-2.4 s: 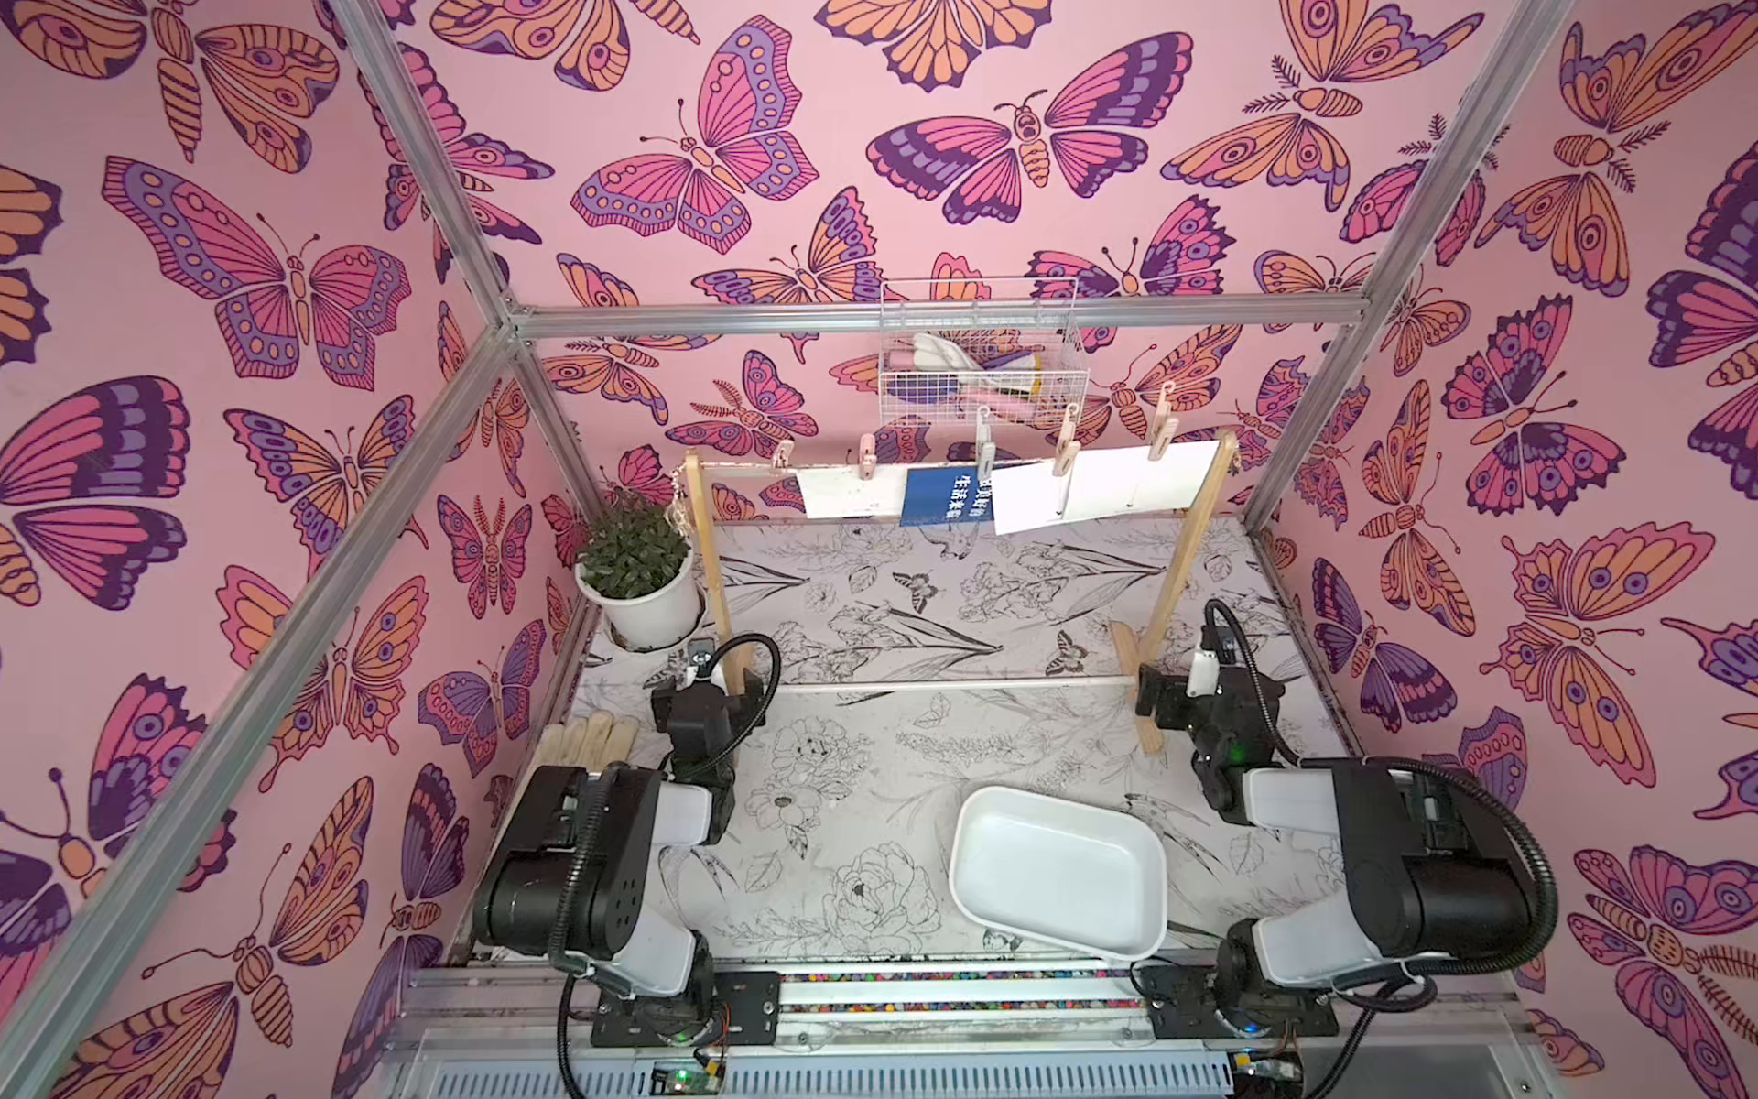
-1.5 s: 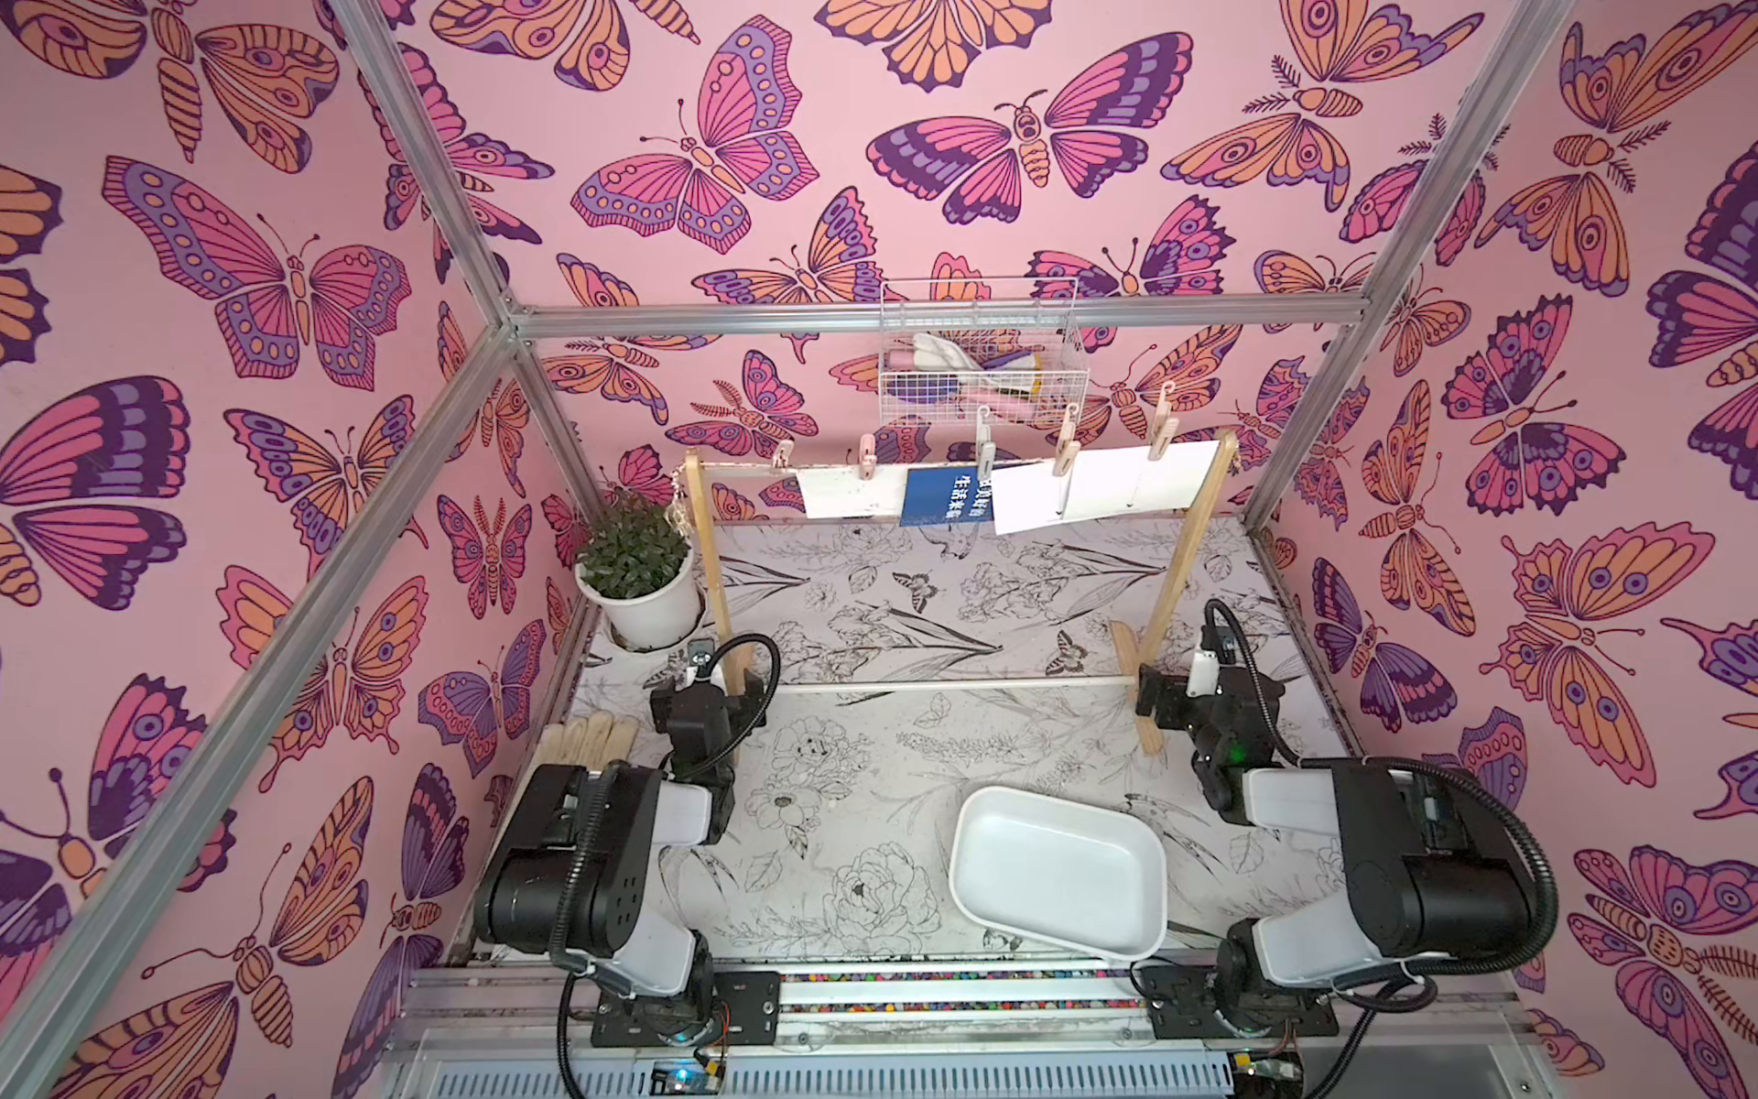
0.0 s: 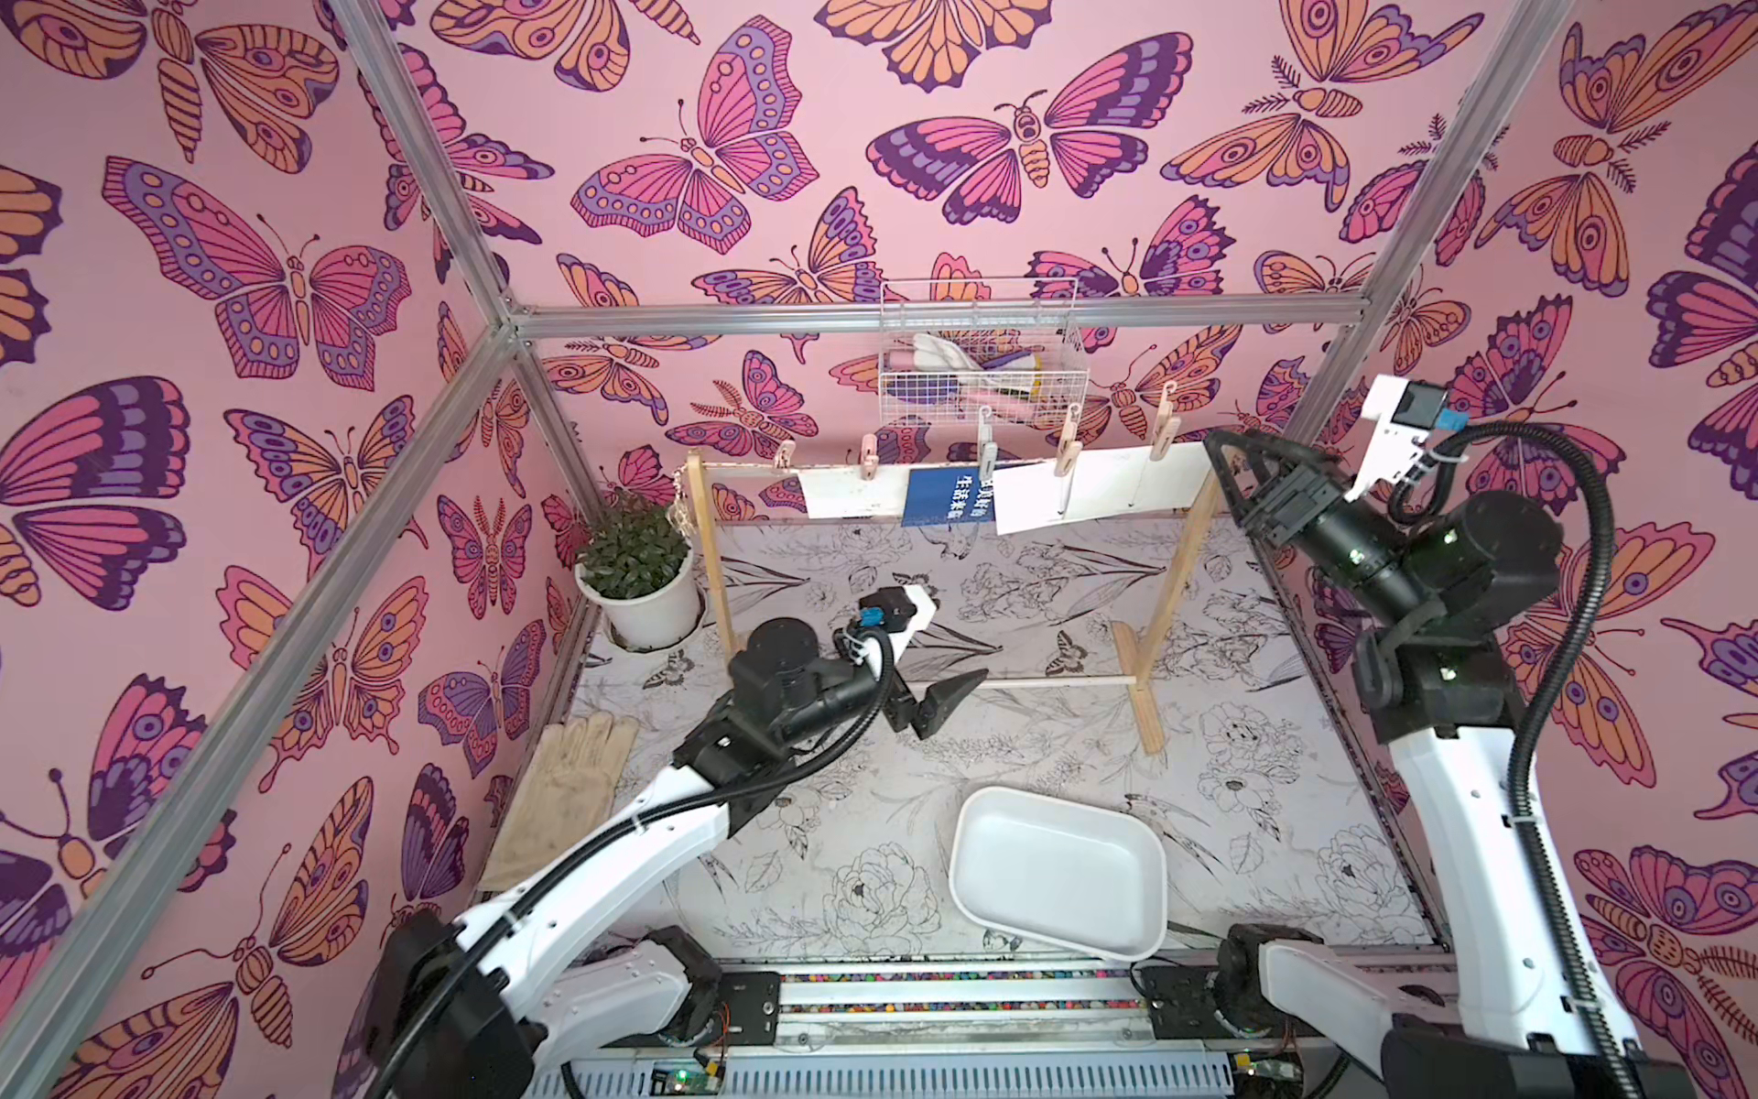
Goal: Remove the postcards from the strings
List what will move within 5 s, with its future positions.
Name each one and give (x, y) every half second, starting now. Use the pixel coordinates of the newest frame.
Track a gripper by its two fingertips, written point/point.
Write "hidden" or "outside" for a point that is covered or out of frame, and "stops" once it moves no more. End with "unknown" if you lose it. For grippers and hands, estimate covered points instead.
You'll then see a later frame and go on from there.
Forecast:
robot's left gripper: (943, 604)/(989, 671) (1045, 548)/(1078, 617) (1068, 514)/(1102, 579) (1066, 506)/(1103, 567) (1075, 491)/(1107, 542) (1081, 492)/(1107, 535) (1087, 495)/(1109, 531) (1089, 496)/(1108, 528) (1092, 500)/(1105, 522) stops
robot's right gripper: (1213, 428)/(1245, 430) (1176, 404)/(1218, 359) (1162, 453)/(1203, 405) (1158, 434)/(1192, 382) (1163, 414)/(1193, 356) (1155, 416)/(1181, 359) (1152, 429)/(1173, 375) (1152, 435)/(1173, 382) (1154, 443)/(1180, 389) (1143, 449)/(1170, 391) (1141, 447)/(1163, 392)

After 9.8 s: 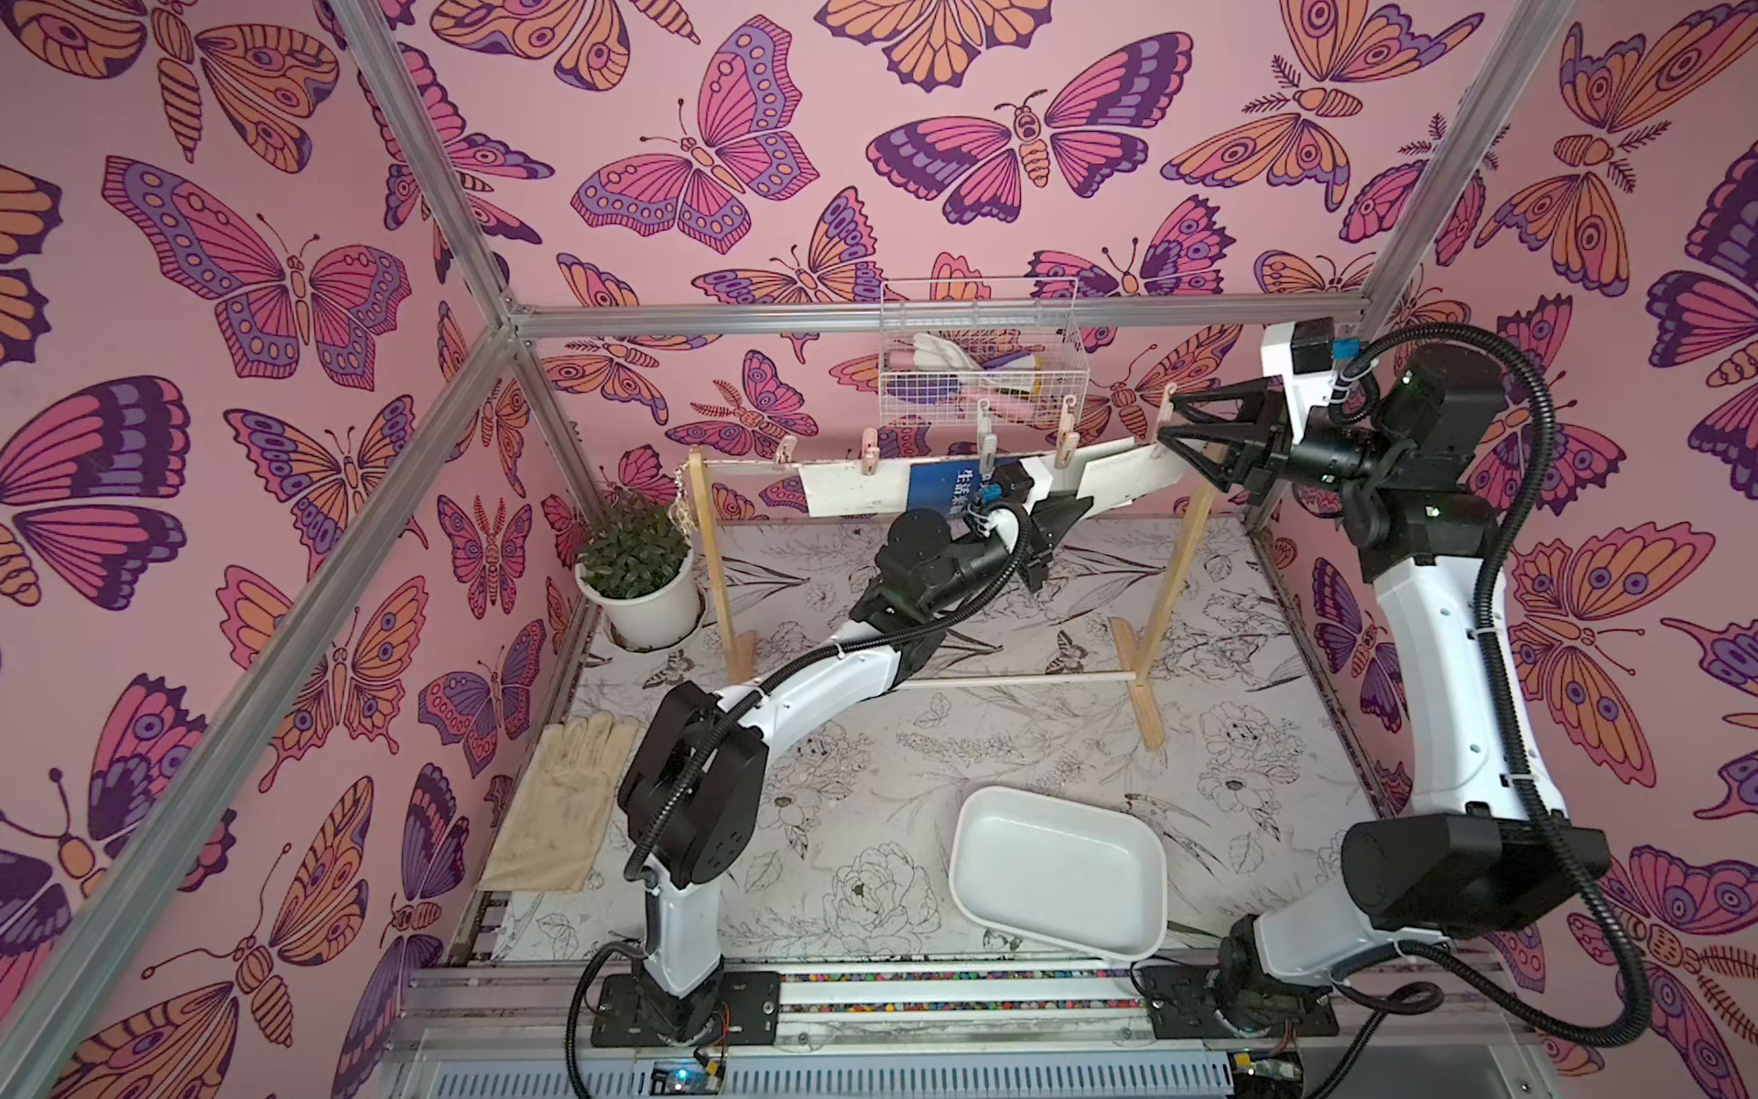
cream white postcard: (1134, 478) (1134, 478) (1134, 478) (1134, 478) (1134, 478) (1134, 478) (1134, 481) (1118, 513) (1078, 579) (1038, 646) (1003, 730)
pale pink clothespin: (1162, 423) (1162, 423) (1162, 423) (1162, 423) (1162, 423) (1161, 425) (1160, 432) (1149, 465) (1117, 535) (1085, 604) (1052, 695)
robot's left gripper: (1095, 498)/(1097, 500) (1096, 500)/(1097, 502) (1097, 503)/(1099, 505) (1097, 503)/(1099, 506) (1097, 504)/(1099, 506) (1097, 504)/(1099, 506) (1098, 504)/(1099, 506) (1103, 515)/(1104, 518) (1074, 563)/(1076, 565) (978, 658)/(979, 661) (944, 743)/(944, 746)
robot's right gripper: (1161, 431)/(1171, 403) (1156, 443)/(1178, 387) (1154, 440)/(1177, 383) (1135, 443)/(1153, 394) (1137, 437)/(1148, 405) (1139, 432)/(1146, 410) (1141, 428)/(1145, 414) (1150, 443)/(1157, 427) (1147, 493)/(1165, 444) (1122, 622)/(1133, 554) (1077, 750)/(1072, 662)

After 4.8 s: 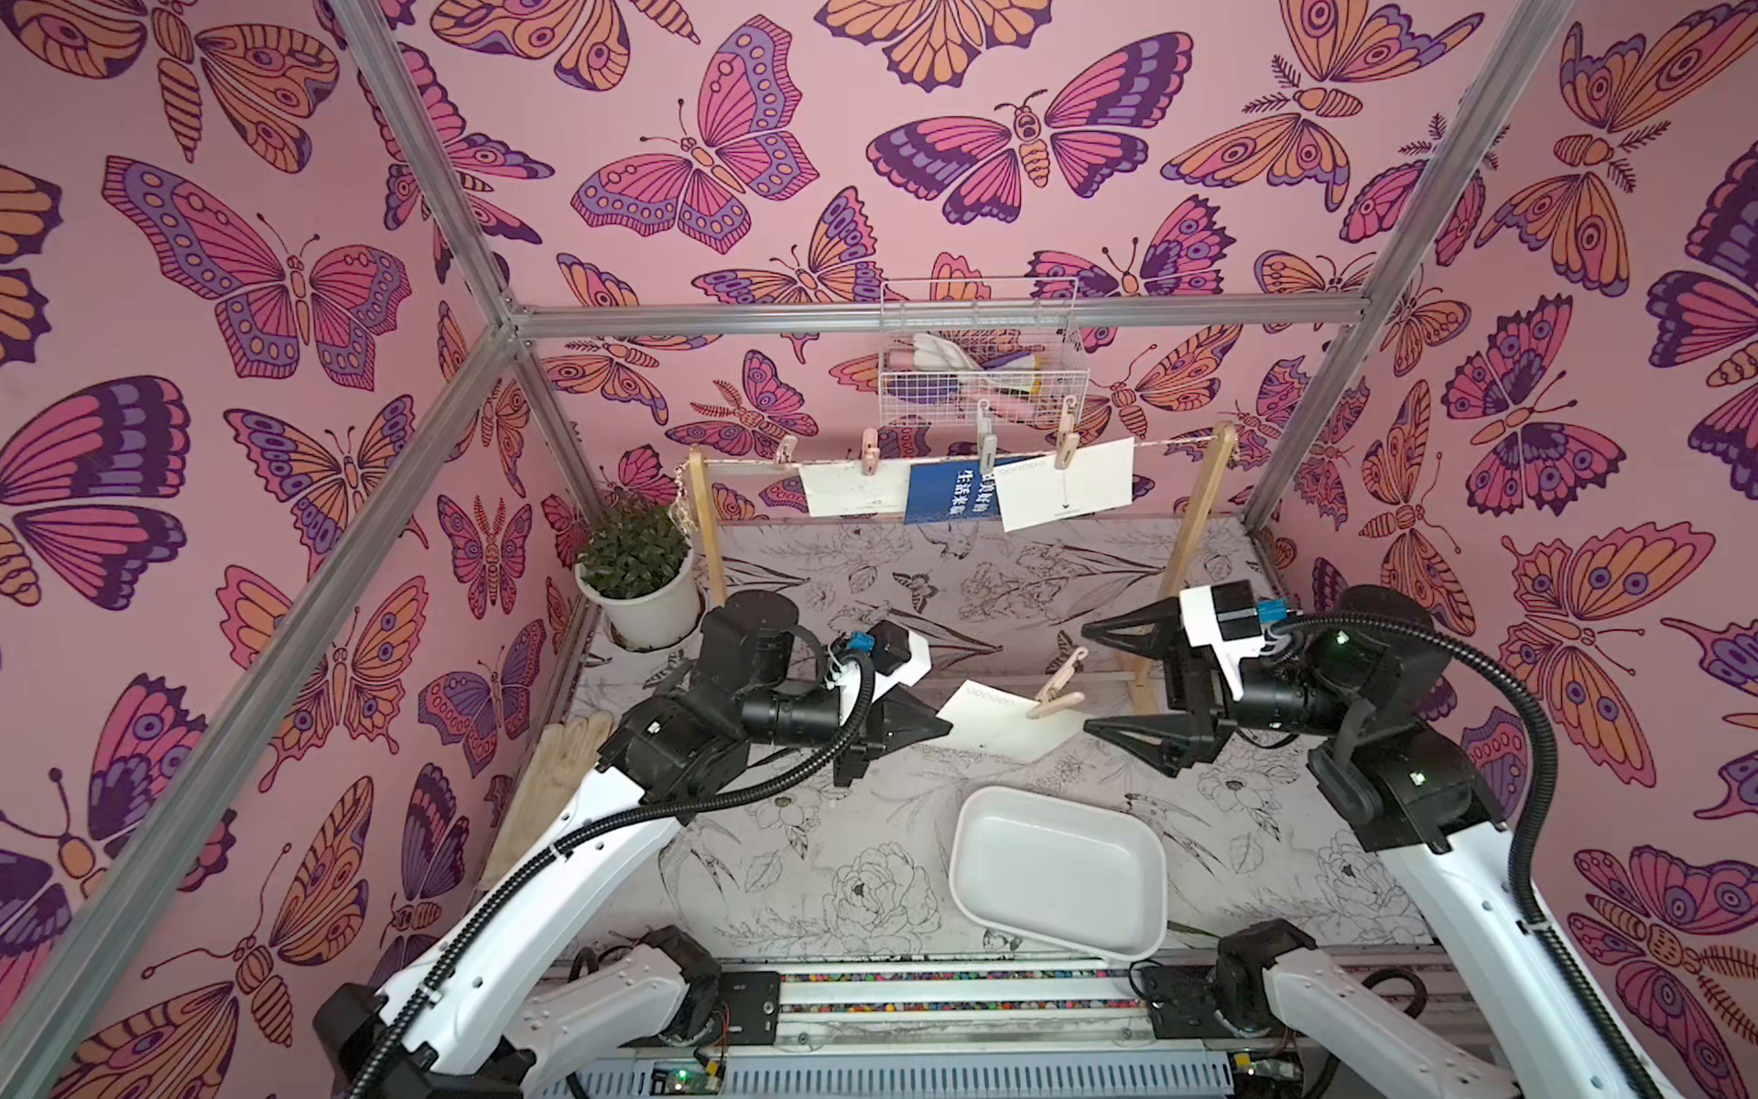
cream white postcard: (1008, 723) (994, 742) (997, 739) (999, 735) (998, 728) (1002, 725) (1003, 728) (923, 709) (854, 764) (836, 792) (832, 811)
pale pink clothespin: (1058, 690) (1044, 703) (1049, 706) (1051, 701) (1050, 693) (1052, 695) (1055, 701) (1052, 698) (1033, 852) (1019, 868) (997, 868)
robot's left gripper: (949, 728)/(949, 731) (939, 742)/(940, 745) (942, 739)/(942, 742) (947, 736)/(947, 738) (948, 726)/(948, 728) (949, 721)/(949, 723) (946, 725)/(947, 728) (879, 720)/(881, 722) (826, 772)/(828, 772) (799, 790)/(816, 788) (759, 753)/(830, 751)
robot's right gripper: (1087, 720)/(1084, 633) (1057, 732)/(1065, 652) (1038, 713)/(1038, 651) (1042, 703)/(1039, 662) (1036, 721)/(1029, 667) (1033, 706)/(1030, 681) (1036, 696)/(1035, 679) (1033, 696)/(1038, 680) (1002, 850)/(1007, 838) (1000, 874)/(1018, 855) (992, 827)/(1023, 792)

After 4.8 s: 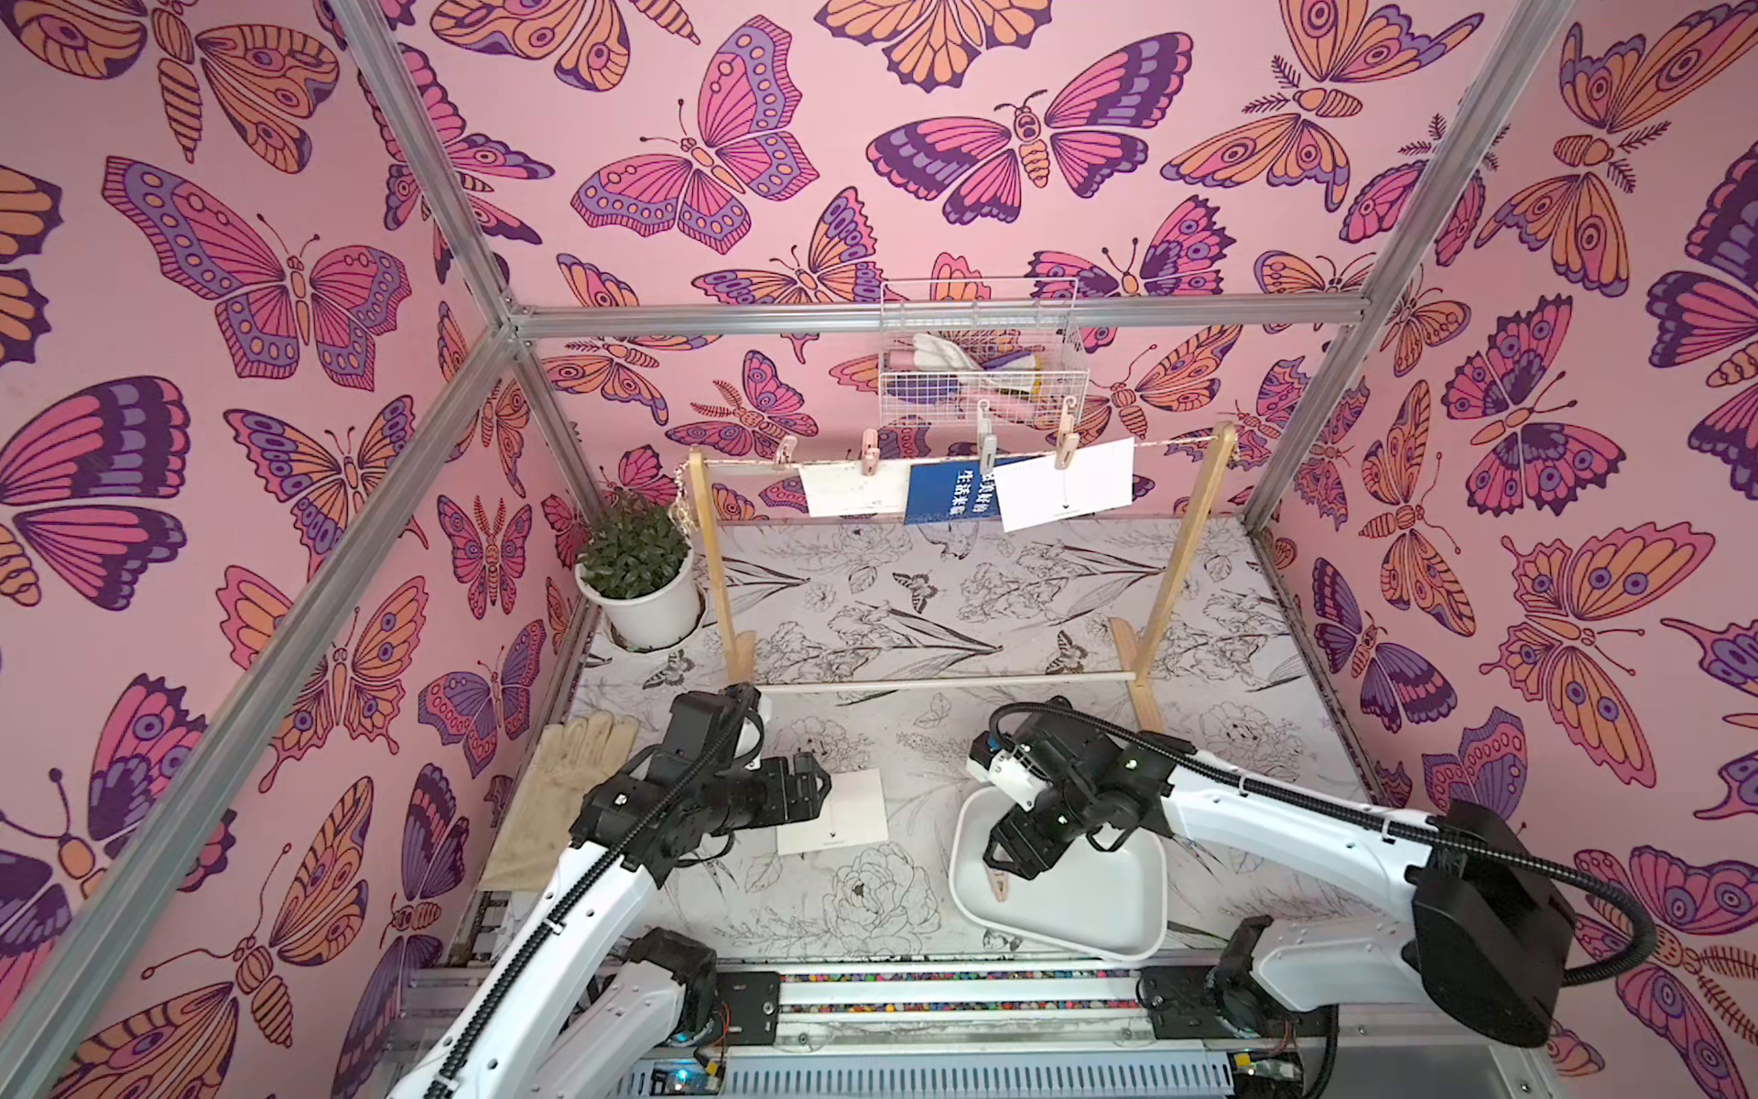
robot's left gripper: (763, 792)/(828, 782) (832, 631)/(884, 655) (958, 584)/(992, 624) (1002, 542)/(1031, 575) (1015, 525)/(1035, 547) (1001, 525)/(1030, 553) (1012, 526)/(1033, 548) (1026, 528)/(1035, 539) stops
robot's right gripper: (989, 861)/(1019, 829) (1009, 701)/(1050, 651) (1084, 504)/(1130, 467) (1094, 452)/(1134, 411) (1083, 440)/(1118, 399) (1088, 440)/(1120, 397) (1087, 439)/(1118, 395) (1075, 430)/(1104, 387) (1062, 446)/(1086, 404) (1052, 454)/(1066, 415) (1054, 442)/(1061, 424)

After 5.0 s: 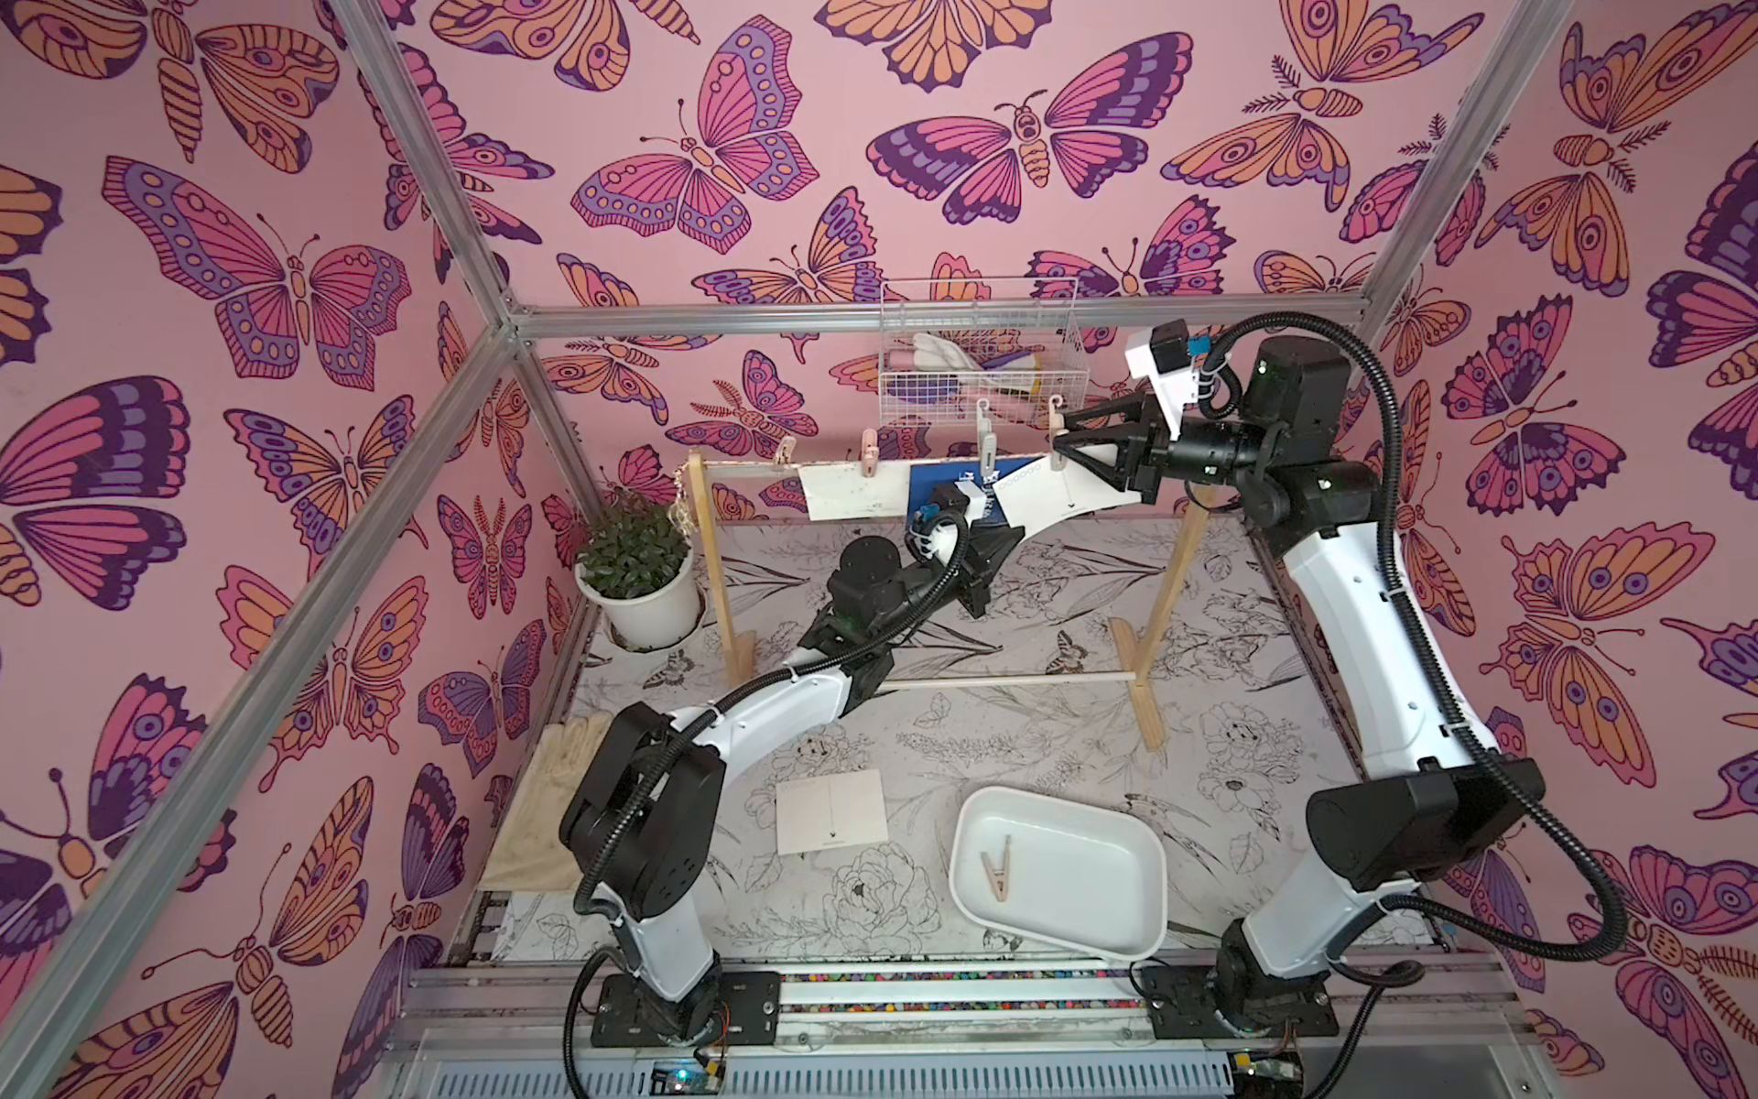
white postcard: (1063, 486) (1063, 484) (1052, 481) (1052, 484) (1051, 487) (1050, 490) (1049, 493) (1047, 494) (1044, 500) (1039, 512) (1033, 525)
robot's left gripper: (1027, 529)/(1028, 531) (1027, 527)/(1029, 528) (1023, 527)/(1025, 528) (1016, 525)/(1018, 527) (1010, 526)/(1012, 528) (1009, 527)/(1011, 529) (1009, 527)/(1010, 529) (1009, 527)/(1010, 528) (1006, 541)/(1008, 543) (1000, 559)/(1001, 561) (995, 566)/(996, 568)
robot's right gripper: (1054, 442)/(1061, 424) (1047, 447)/(1059, 412) (1039, 443)/(1047, 415) (1037, 455)/(1048, 419) (1038, 449)/(1047, 410) (1029, 460)/(1036, 425) (1028, 455)/(1033, 434) (1029, 449)/(1032, 434) (1030, 443)/(1033, 430) (1040, 422)/(1045, 409) (1047, 406)/(1054, 396)

